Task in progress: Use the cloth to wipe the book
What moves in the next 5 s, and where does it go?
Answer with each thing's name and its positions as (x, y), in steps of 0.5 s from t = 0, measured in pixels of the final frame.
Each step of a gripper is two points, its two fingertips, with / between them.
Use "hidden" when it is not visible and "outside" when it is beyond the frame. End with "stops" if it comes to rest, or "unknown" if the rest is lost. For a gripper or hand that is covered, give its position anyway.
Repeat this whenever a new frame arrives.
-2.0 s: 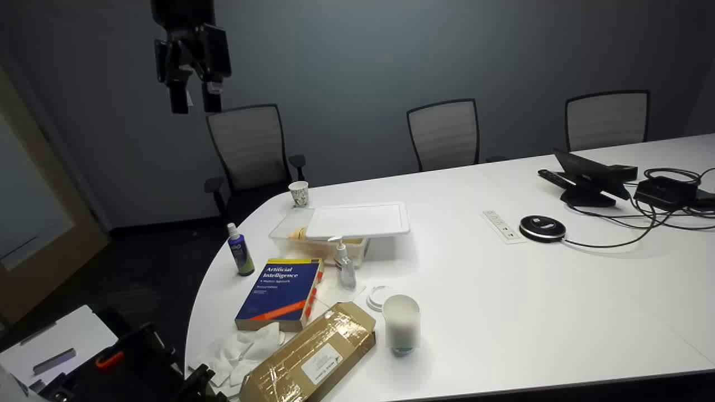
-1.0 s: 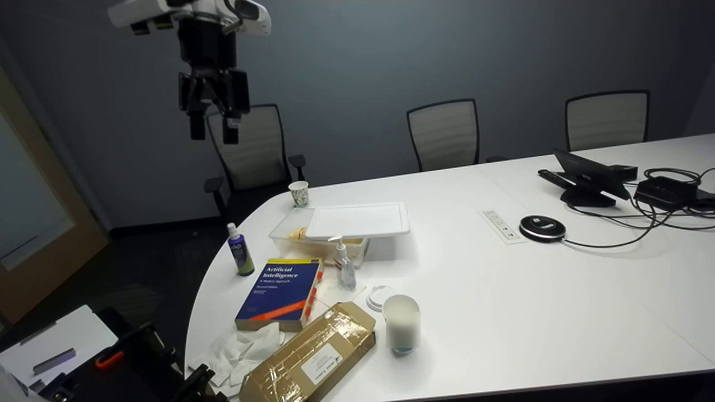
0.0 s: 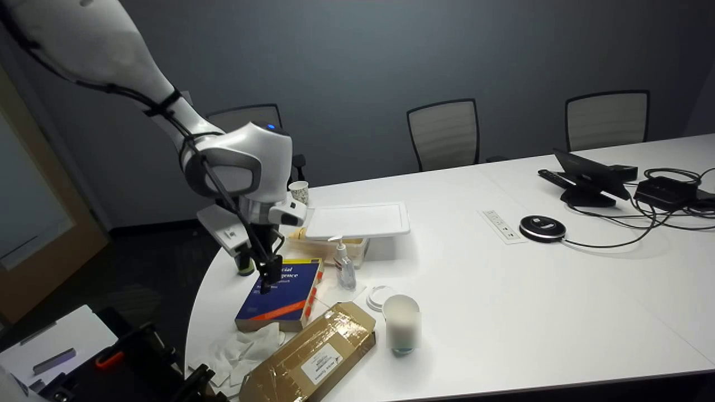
white cloth: (240, 356) (240, 356) (240, 356) (240, 356) (239, 357) (242, 355) (249, 348) (265, 310) (264, 287) (262, 294) (258, 301)
gripper: (266, 291)/(245, 269) (255, 329)/(240, 300) (248, 353)/(238, 322) (252, 361)/(245, 332) (249, 354)/(246, 342) (249, 353)/(249, 352) (262, 342)/(262, 342) (270, 304)/(270, 303) (266, 274)/(266, 274) (270, 287)/(269, 287) (274, 293)/(274, 292)

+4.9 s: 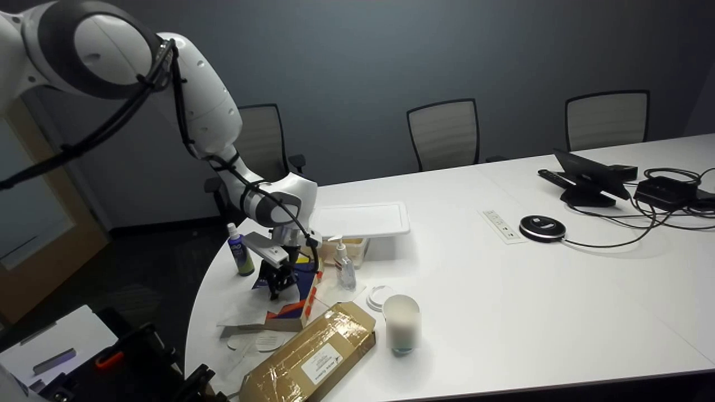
white cloth: (258, 306) (258, 288) (273, 278) (284, 277) (284, 285) (271, 308) (254, 317) (249, 311) (254, 298) (258, 286) (263, 283)
gripper: (274, 299)/(274, 298) (273, 281)/(272, 281) (284, 271)/(284, 271) (301, 271)/(300, 270) (300, 282)/(300, 281) (290, 304)/(290, 304) (269, 315)/(269, 314) (264, 302)/(264, 302) (268, 290)/(268, 290) (274, 280)/(273, 280) (278, 277)/(278, 277)

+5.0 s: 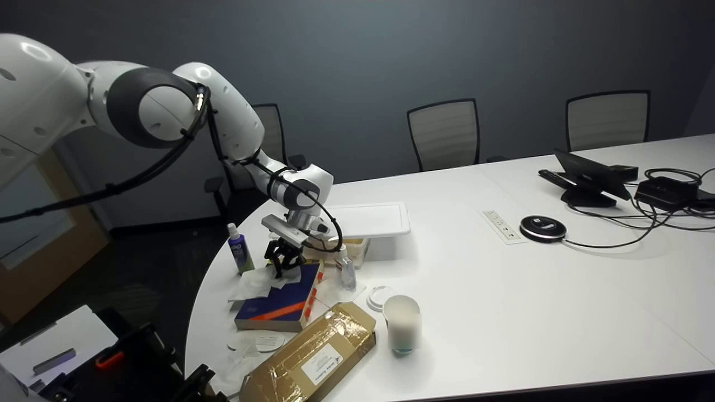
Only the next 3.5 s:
white cloth: (263, 283) (257, 291) (252, 299) (245, 313) (237, 338) (232, 354) (236, 353) (238, 353)
gripper: (278, 277)/(278, 277) (270, 287)/(270, 287) (267, 290)/(266, 290) (254, 293)/(253, 293) (246, 308)/(246, 308) (262, 322)/(255, 310) (267, 313)/(254, 289) (276, 271)/(259, 252)

